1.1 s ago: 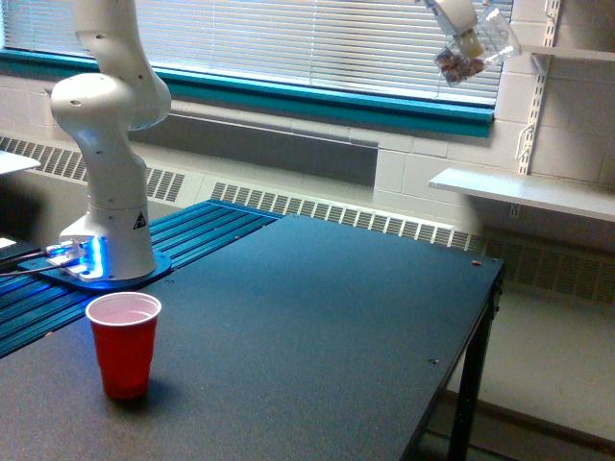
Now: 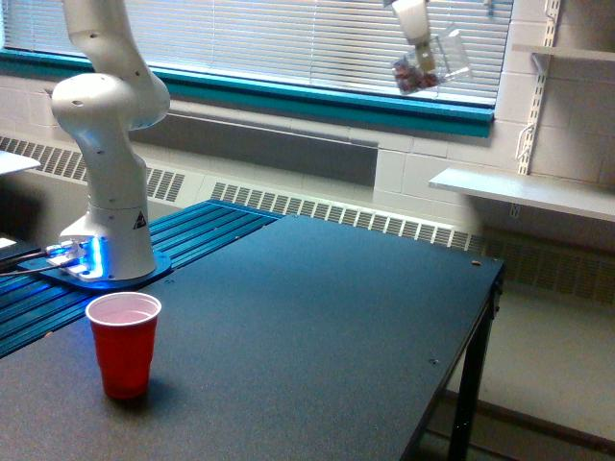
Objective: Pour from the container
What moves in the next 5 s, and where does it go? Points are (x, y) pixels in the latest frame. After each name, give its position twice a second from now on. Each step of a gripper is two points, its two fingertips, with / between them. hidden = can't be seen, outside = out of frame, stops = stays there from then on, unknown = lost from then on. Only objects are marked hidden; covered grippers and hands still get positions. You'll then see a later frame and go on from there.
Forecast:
clear plastic cup: (432, 61) (405, 69) (369, 72) (336, 77) (298, 84) (262, 98) (229, 120) (196, 143) (183, 162) (170, 188) (147, 208)
wrapped peppermint candy: (423, 82) (395, 89) (359, 92) (325, 96) (286, 102) (252, 115) (224, 137) (196, 160) (186, 177) (173, 198) (154, 212)
wrapped peppermint candy: (410, 83) (382, 89) (346, 94) (315, 97) (278, 102) (244, 114) (214, 134) (185, 154) (174, 172) (162, 193) (142, 206)
wrapped peppermint candy: (404, 71) (375, 79) (339, 84) (310, 88) (275, 94) (242, 105) (214, 124) (185, 143) (174, 159) (160, 180) (141, 193)
pile of wrapped candies: (415, 78) (386, 85) (350, 90) (318, 93) (281, 100) (247, 113) (218, 135) (188, 158) (177, 176) (165, 197) (144, 212)
gripper: (429, 70)/(429, 70) (399, 80)/(400, 80) (365, 80)/(366, 80) (328, 90)/(330, 90) (291, 100)/(295, 100) (256, 107)/(260, 107) (214, 141)/(219, 141) (189, 153)/(194, 154) (182, 169)/(187, 170) (169, 194)/(175, 195) (143, 210)/(148, 210)

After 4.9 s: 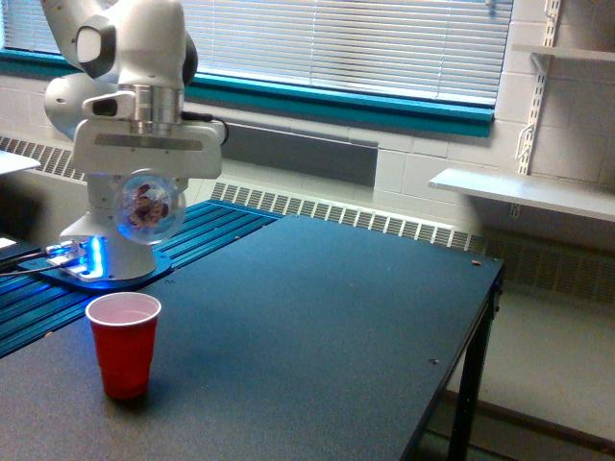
clear plastic cup: (149, 206) (139, 219) (128, 232) (131, 241) (149, 243) (156, 240) (162, 235) (157, 232) (153, 229) (150, 227) (146, 228)
wrapped peppermint candy: (156, 210) (148, 220) (139, 230) (143, 240) (160, 257) (171, 309) (200, 364) stops
wrapped peppermint candy: (143, 204) (135, 214) (128, 225) (131, 234) (150, 241) (159, 256) (171, 297) (188, 330) (205, 364) (219, 391) (219, 391)
wrapped peppermint candy: (143, 191) (135, 202) (126, 213) (129, 224) (147, 235) (158, 241) (163, 242) (160, 239) (157, 236) (154, 234) hidden
pile of wrapped candies: (146, 209) (138, 221) (130, 233) (132, 247) (147, 261) hidden hidden hidden hidden hidden hidden
gripper: (149, 207)/(155, 208) (121, 216)/(127, 217) (109, 230)/(115, 230) (138, 235)/(144, 235) (150, 236)/(156, 236) (157, 233)/(162, 232) (162, 229)/(168, 228) (160, 223)/(166, 223) (153, 221)/(159, 221) stops

